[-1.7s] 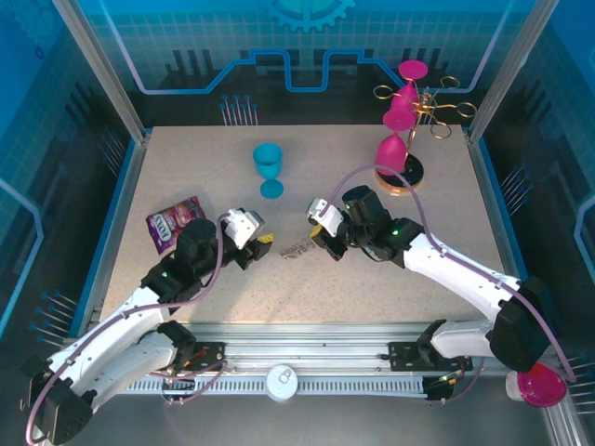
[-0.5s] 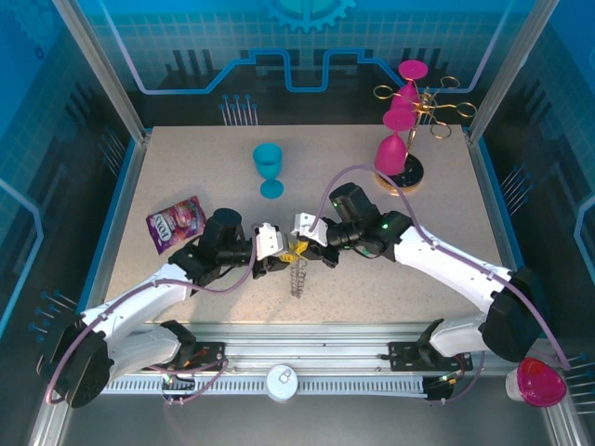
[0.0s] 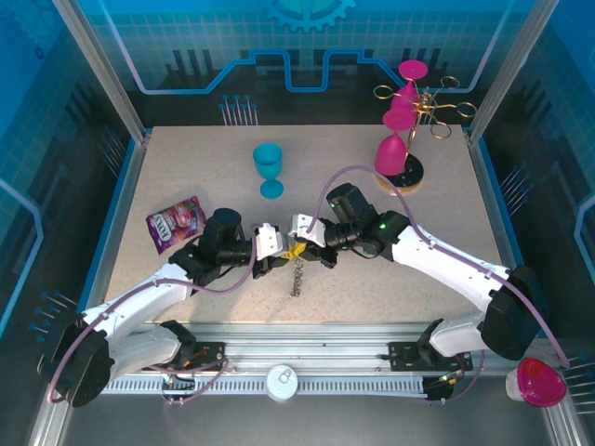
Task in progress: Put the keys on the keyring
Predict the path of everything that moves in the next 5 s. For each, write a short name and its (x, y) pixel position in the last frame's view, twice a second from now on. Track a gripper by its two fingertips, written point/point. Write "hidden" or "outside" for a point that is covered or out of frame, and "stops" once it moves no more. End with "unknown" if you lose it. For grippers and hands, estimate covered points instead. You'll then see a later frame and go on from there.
robot's right gripper: (296, 252)/(296, 252) (313, 255)/(316, 241) (302, 255)/(303, 246) (300, 255)/(300, 251) (299, 252)/(299, 251) (300, 254)/(300, 253) (299, 256)/(299, 255) (309, 254)/(310, 243) (303, 255)/(303, 246) (300, 252)/(300, 252) (301, 249)/(301, 249)

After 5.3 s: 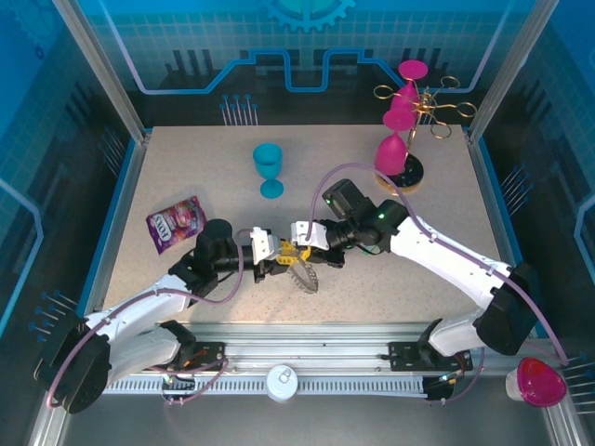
robot's right gripper: (304, 257)/(304, 256) (301, 256)/(300, 255) (309, 257)/(309, 248) (302, 252)/(302, 246) (303, 248)/(303, 248) (305, 253)/(305, 252) (301, 254)/(301, 253) (310, 250)/(311, 243) (304, 258)/(304, 249) stops

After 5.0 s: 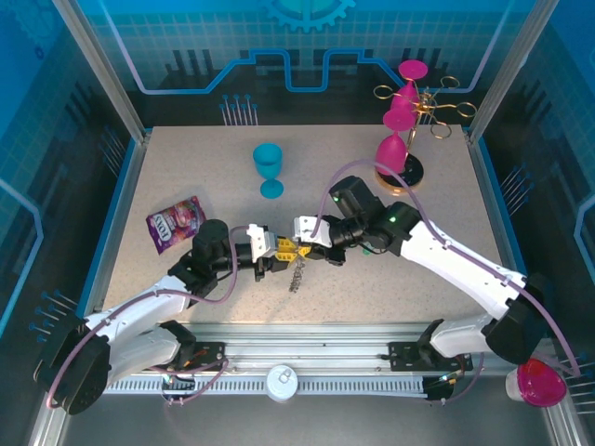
robot's right gripper: (302, 252)/(302, 251) (300, 253)/(300, 253) (309, 256)/(309, 248) (301, 250)/(301, 245) (302, 245)/(302, 245) (303, 254)/(303, 253) (300, 254)/(300, 253) (311, 249)/(311, 241) (305, 252)/(306, 244) (302, 247)/(302, 247) (301, 247)/(301, 247)

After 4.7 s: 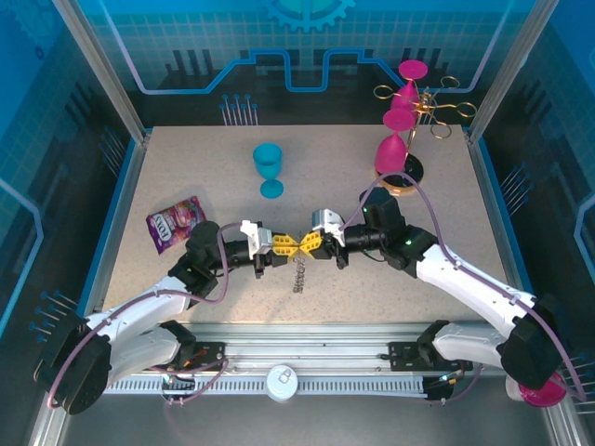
robot's right gripper: (302, 247)/(302, 247) (301, 250)/(301, 249) (300, 253)/(300, 252) (309, 260)/(309, 249) (304, 258)/(304, 251) (300, 257)/(299, 251) (299, 255)/(299, 255) (301, 257)/(301, 256) (303, 261)/(303, 254) (299, 257)/(299, 254) (300, 254)/(300, 254)

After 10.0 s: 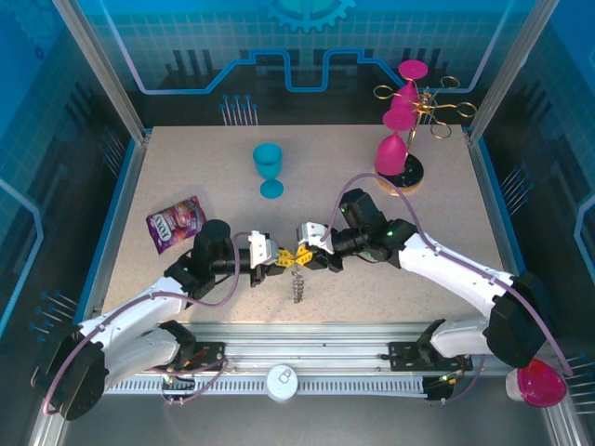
large metal keyring with small rings: (297, 277) (302, 270) (307, 263) (346, 254) (397, 235) (416, 226) (415, 228) (414, 230) (408, 234) (379, 242) (353, 258)
key with green tag: hidden hidden hidden hidden (372, 247) (372, 247) (372, 247) (372, 247) hidden hidden (287, 271)
robot's left gripper: (295, 261)/(295, 261) (294, 261)/(294, 261) (289, 239)/(295, 263) (286, 207)/(297, 218) (329, 226)/(345, 230) (372, 233)/(387, 238) (373, 240)/(385, 246) (375, 240)/(379, 243) (366, 242)/(366, 242) (320, 245)/(320, 245) (279, 267)/(279, 267)
robot's right gripper: (298, 262)/(298, 258) (298, 261)/(298, 260) (313, 249)/(313, 249) (357, 235)/(358, 235) (411, 217)/(412, 217) (438, 213)/(438, 213) (439, 214)/(440, 214) (437, 214)/(437, 214) (433, 215)/(434, 215) (391, 229)/(392, 229) (363, 240)/(364, 239)

